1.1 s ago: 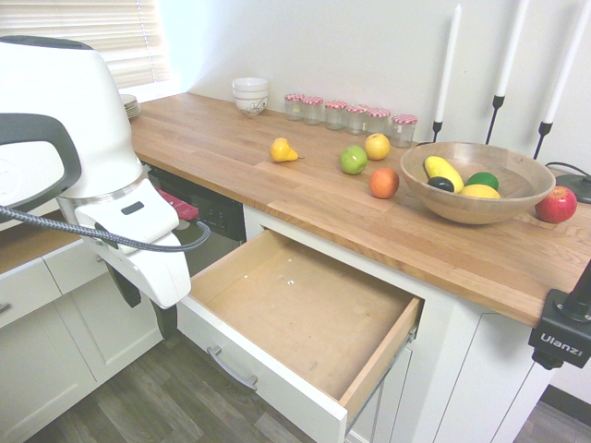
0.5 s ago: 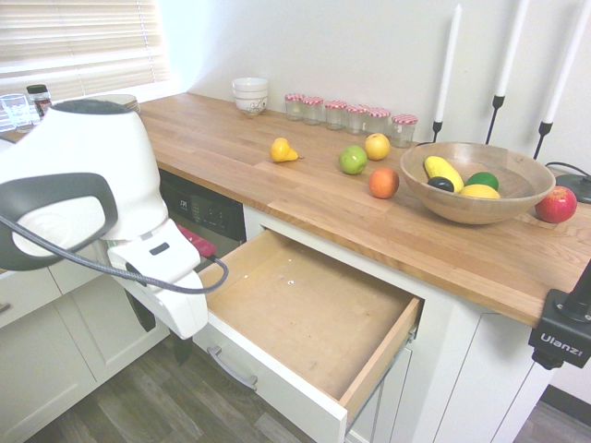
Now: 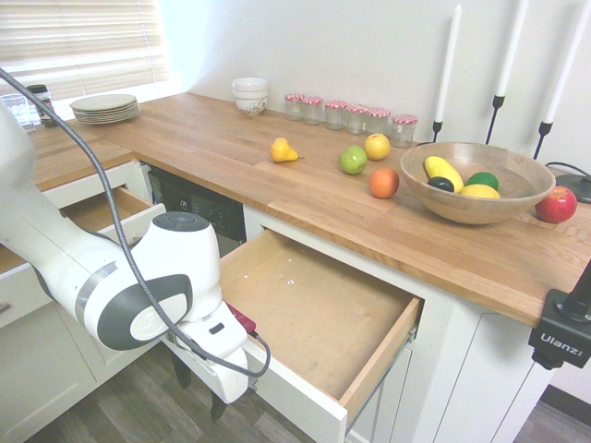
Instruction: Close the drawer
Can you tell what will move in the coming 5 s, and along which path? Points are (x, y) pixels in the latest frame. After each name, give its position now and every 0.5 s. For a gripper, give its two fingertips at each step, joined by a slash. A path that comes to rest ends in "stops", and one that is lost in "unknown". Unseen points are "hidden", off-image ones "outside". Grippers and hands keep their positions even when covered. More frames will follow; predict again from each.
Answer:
white-fronted wooden drawer: (295, 323) (295, 323) (295, 323) (295, 323) (295, 323) (303, 316) (315, 305) (332, 286) (339, 276) (341, 275) (343, 273)
gripper: (217, 414)/(189, 385) (226, 416)/(198, 389) (229, 414)/(202, 388) (226, 407)/(211, 392) (225, 399)/(220, 394) (234, 379)/(233, 379) (254, 354)/(254, 354) (284, 326)/(284, 326) (303, 308)/(303, 308) (313, 298)/(313, 298) (309, 304)/(309, 304)

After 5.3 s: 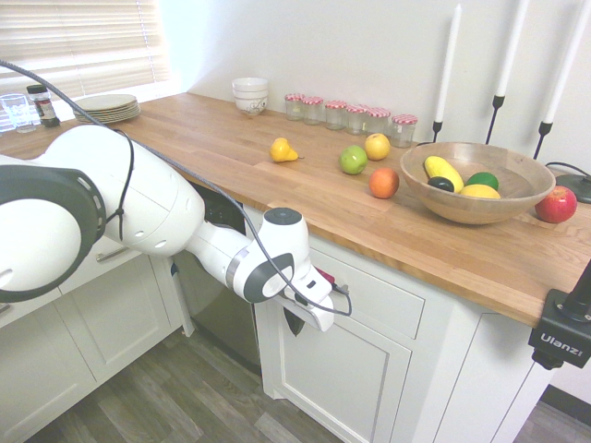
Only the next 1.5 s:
gripper: (297, 329)/(297, 329) (285, 322)/(285, 322) (242, 327)/(242, 327) (189, 347)/(186, 344)

